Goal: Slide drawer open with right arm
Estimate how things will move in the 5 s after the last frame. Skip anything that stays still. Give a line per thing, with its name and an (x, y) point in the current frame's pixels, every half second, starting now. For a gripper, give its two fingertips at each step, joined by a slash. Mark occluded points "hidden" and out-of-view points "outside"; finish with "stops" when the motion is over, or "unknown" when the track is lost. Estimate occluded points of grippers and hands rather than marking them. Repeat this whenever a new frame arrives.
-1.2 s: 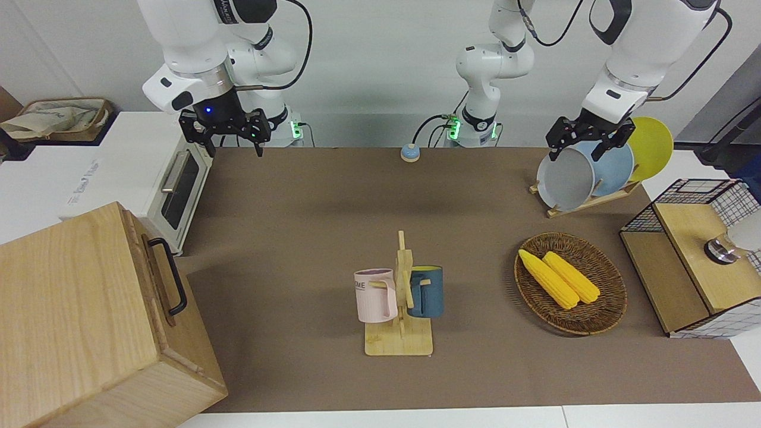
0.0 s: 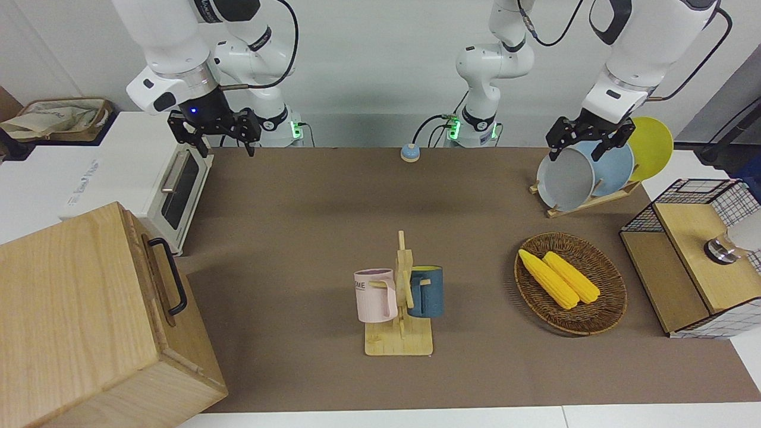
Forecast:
left gripper: (203, 156)/(252, 156) (195, 157)/(245, 159) (187, 159)/(237, 163) (167, 154)/(222, 169) (162, 169)/(213, 190) (170, 207)/(212, 232) (181, 233)/(211, 257) (176, 247)/(200, 271) (163, 262)/(178, 282) (157, 276)/(165, 286) (177, 271)/(182, 278)

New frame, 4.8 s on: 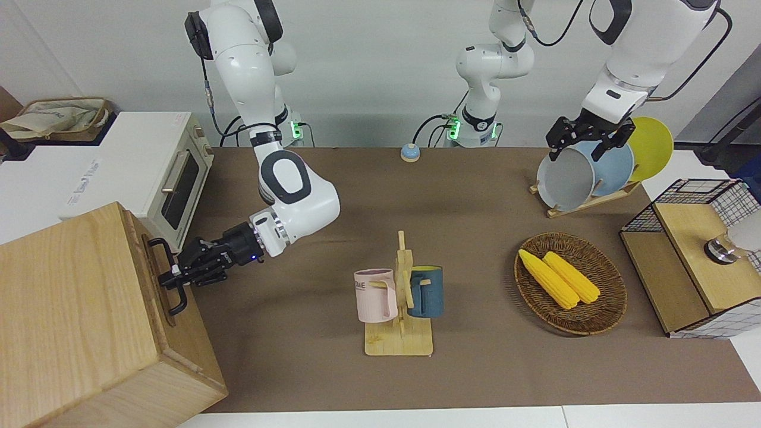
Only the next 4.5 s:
wooden drawer with black handle: (162, 287) (183, 282) (204, 272) (214, 266) stops
left gripper: (160, 278)/(165, 285) (208, 257)/(213, 265) (258, 236)/(263, 243) (280, 226)/(285, 234) (282, 224)/(287, 234) (287, 221)/(293, 234) (300, 210)/(312, 233) (311, 179)/(337, 198) (290, 156)/(331, 170) (247, 152)/(293, 162)

